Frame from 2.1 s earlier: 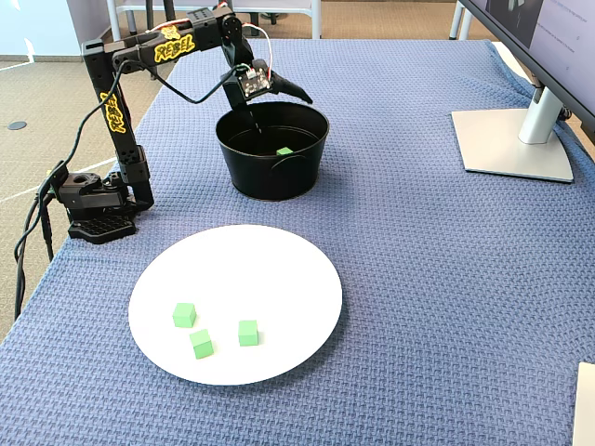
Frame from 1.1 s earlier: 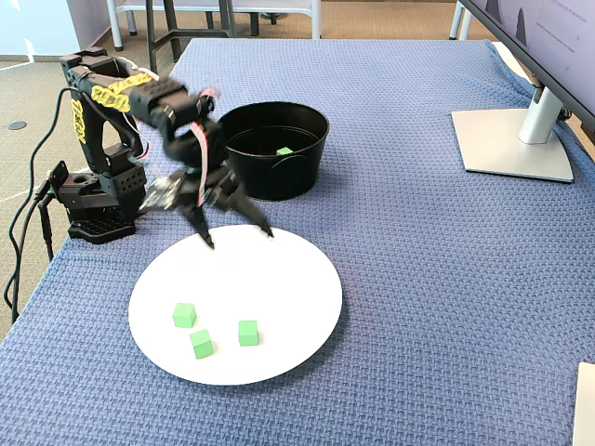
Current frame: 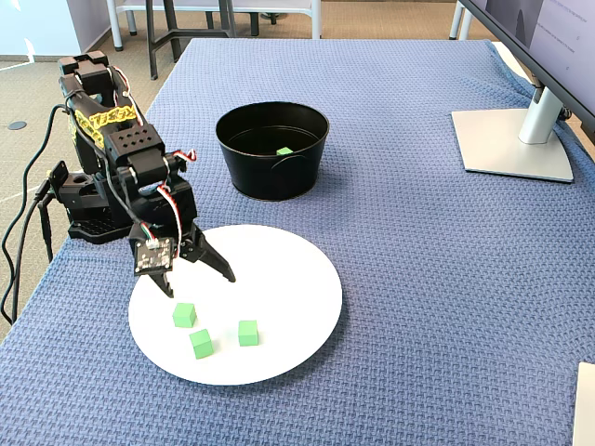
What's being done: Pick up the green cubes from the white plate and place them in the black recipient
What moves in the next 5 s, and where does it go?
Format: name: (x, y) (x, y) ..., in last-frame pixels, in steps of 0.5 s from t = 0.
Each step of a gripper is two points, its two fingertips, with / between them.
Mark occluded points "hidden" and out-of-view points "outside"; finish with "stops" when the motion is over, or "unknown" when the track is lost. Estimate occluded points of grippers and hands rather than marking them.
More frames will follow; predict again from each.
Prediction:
green cube: (184, 315) (184, 315) (184, 315) (184, 315) (188, 306) (227, 241) (266, 154) (273, 137) hidden hidden hidden
gripper: (176, 299)/(222, 293) (171, 321)/(219, 313) (170, 327)/(213, 319) (176, 325)/(213, 319) (178, 325)/(182, 325) (226, 245)/(230, 245) (269, 149)/(272, 148) (272, 144)/(275, 143) (269, 142)/(300, 130) (263, 158)/(303, 141) (216, 269)/(259, 269)

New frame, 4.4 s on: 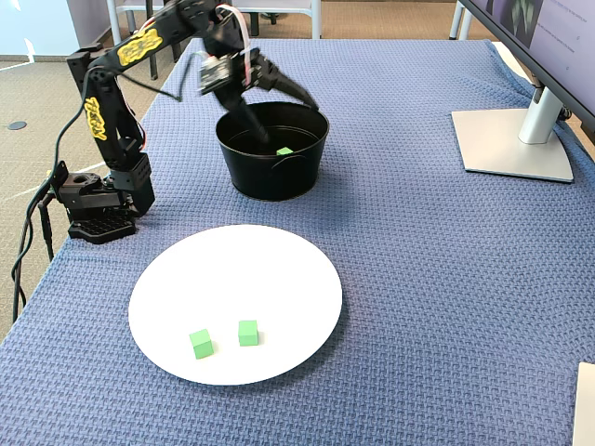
green cube: (201, 344) (201, 344) (201, 344) (201, 344) (201, 344) (201, 344) (199, 340) (200, 318) (231, 235) (261, 148) hidden
gripper: (272, 140)/(310, 123) (221, 258)/(264, 256) (198, 301)/(238, 305) (185, 323)/(214, 339) (181, 342)/(201, 361) (193, 341)/(209, 355) (198, 339)/(205, 345) (198, 335)/(200, 337) (231, 238)/(234, 239) (269, 150)/(272, 149) (263, 124)/(265, 123)

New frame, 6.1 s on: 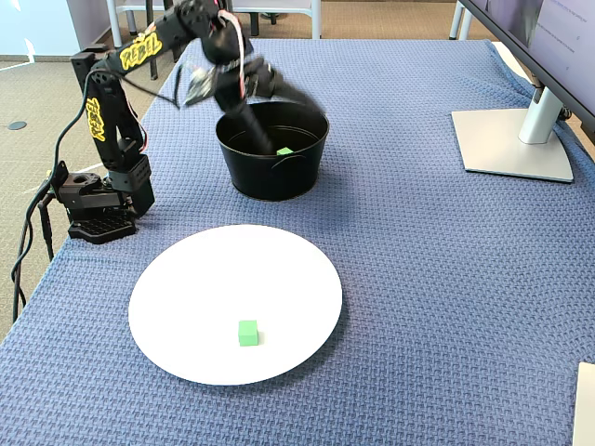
green cube: (248, 333) (248, 333) (248, 333) (248, 333) (248, 333) (250, 299) (252, 242) (255, 186) (252, 137) (258, 126) (269, 141)
gripper: (273, 144)/(320, 127) (242, 255)/(279, 262) (225, 315)/(259, 326) (223, 334)/(261, 335) (238, 333)/(265, 331) (245, 335)/(258, 335) (244, 324)/(248, 324) (252, 188)/(256, 188) (249, 121)/(252, 120) (260, 135)/(263, 134) (263, 134)/(274, 129)

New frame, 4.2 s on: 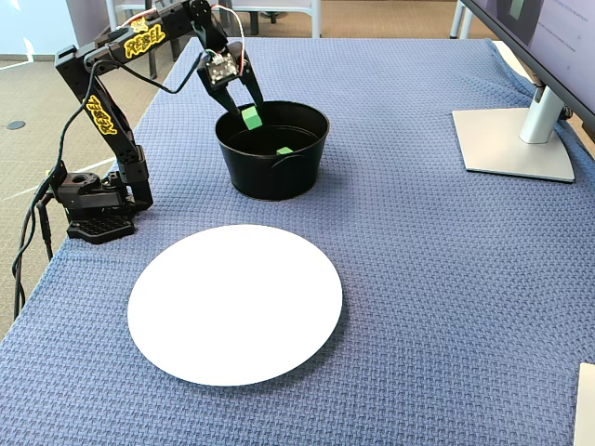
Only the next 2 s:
green cube: (251, 117) (262, 132) hidden hidden hidden
gripper: (248, 121)/(251, 120) (262, 136)/(265, 135) (263, 125)/(289, 112) (222, 110)/(225, 107) (193, 167)/(193, 167)

